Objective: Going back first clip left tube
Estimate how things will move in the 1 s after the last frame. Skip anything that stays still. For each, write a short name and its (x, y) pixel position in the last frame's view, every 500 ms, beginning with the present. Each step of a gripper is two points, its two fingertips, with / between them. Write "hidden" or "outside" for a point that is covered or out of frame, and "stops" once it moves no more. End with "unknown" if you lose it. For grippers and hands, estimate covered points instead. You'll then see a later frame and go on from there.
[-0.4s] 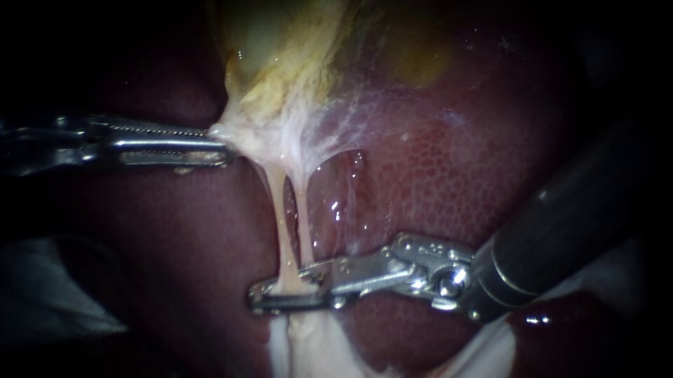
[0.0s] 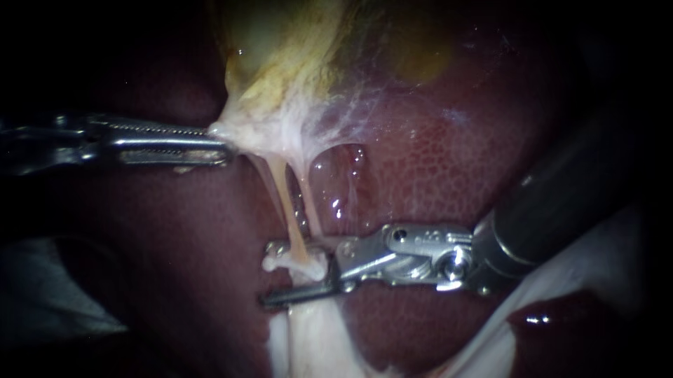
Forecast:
right gripper: (268, 249)/(261, 301) (339, 212)/(333, 275) (411, 186)/(409, 253)

